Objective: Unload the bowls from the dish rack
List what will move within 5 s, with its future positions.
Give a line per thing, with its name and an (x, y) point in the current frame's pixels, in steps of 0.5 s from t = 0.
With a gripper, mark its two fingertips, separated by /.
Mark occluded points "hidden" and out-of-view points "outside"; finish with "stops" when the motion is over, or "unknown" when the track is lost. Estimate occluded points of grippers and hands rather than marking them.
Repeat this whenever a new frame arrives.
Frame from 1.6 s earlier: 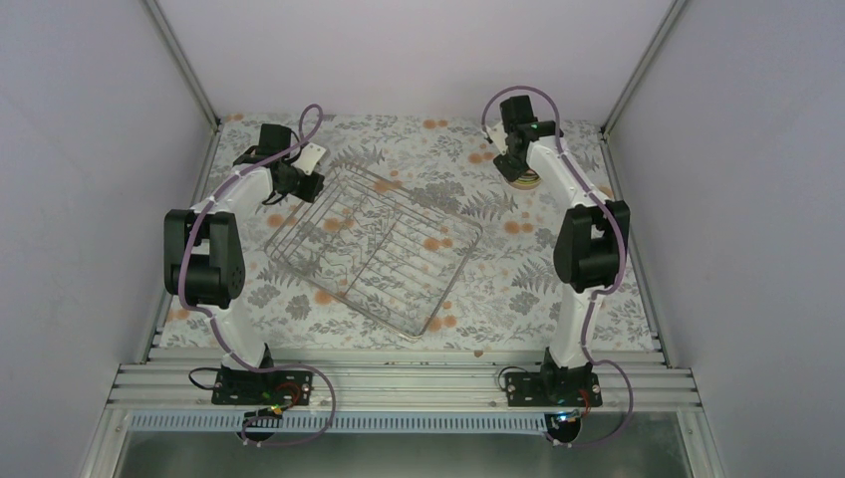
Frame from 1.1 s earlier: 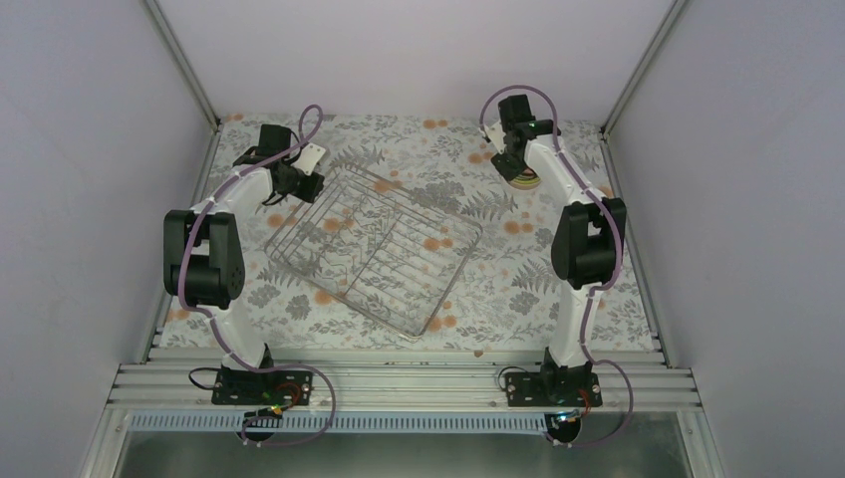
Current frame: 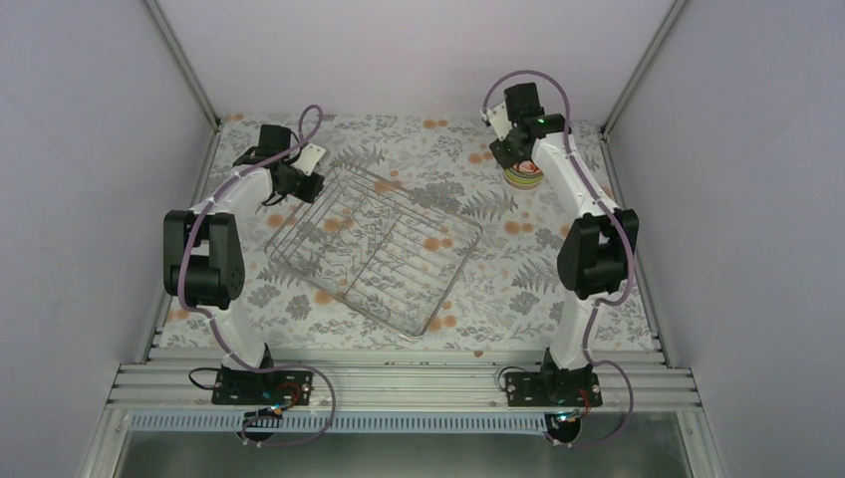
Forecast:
robot's left gripper: (322, 188)/(322, 188) (321, 188)/(321, 188) (321, 188)/(321, 188) (321, 188)/(321, 188) (321, 188)/(321, 188) (321, 188)/(321, 188) (321, 188)/(321, 188) (321, 188)/(321, 188) (318, 189)/(323, 192) (288, 163)/(321, 178) (228, 159)/(272, 171)
robot's right gripper: (506, 152)/(510, 149) (505, 154)/(505, 153) (507, 151)/(508, 150) (512, 153)/(513, 153) (511, 154)/(512, 153) (510, 153)/(511, 152) (510, 153)/(511, 153) (508, 157)/(508, 157) (496, 145)/(532, 125) (478, 183)/(510, 159) (480, 227)/(509, 197)

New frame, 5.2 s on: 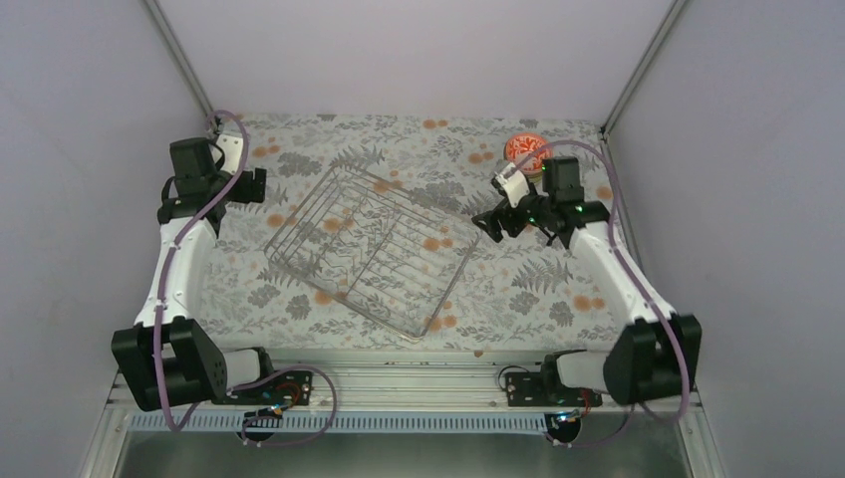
wire dish rack: (375, 246) (375, 246) (375, 246) (375, 246) (375, 246) (375, 243) (378, 224) (422, 185) (432, 180) stops
robot's right gripper: (473, 220)/(499, 194) (470, 235)/(489, 214) (435, 193)/(451, 171) (418, 193)/(431, 177) (402, 191)/(414, 178) (406, 190)/(408, 188) (418, 178)/(418, 177) (473, 150)/(474, 150) (458, 151)/(470, 147) (435, 188)/(443, 176) (414, 254)/(416, 241)

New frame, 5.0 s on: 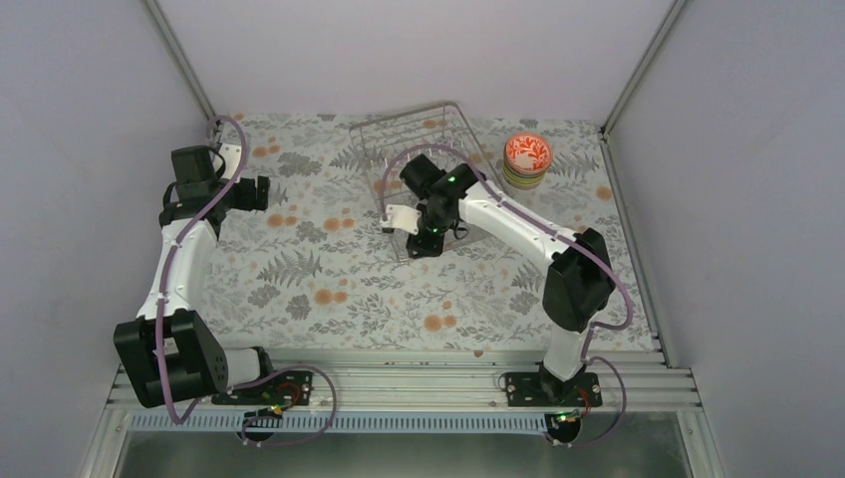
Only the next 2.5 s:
robot's right gripper: (413, 256)/(415, 243) (409, 258)/(409, 251) (394, 248)/(394, 247) (381, 239)/(382, 233) (387, 228)/(401, 187) (506, 169)/(550, 147)

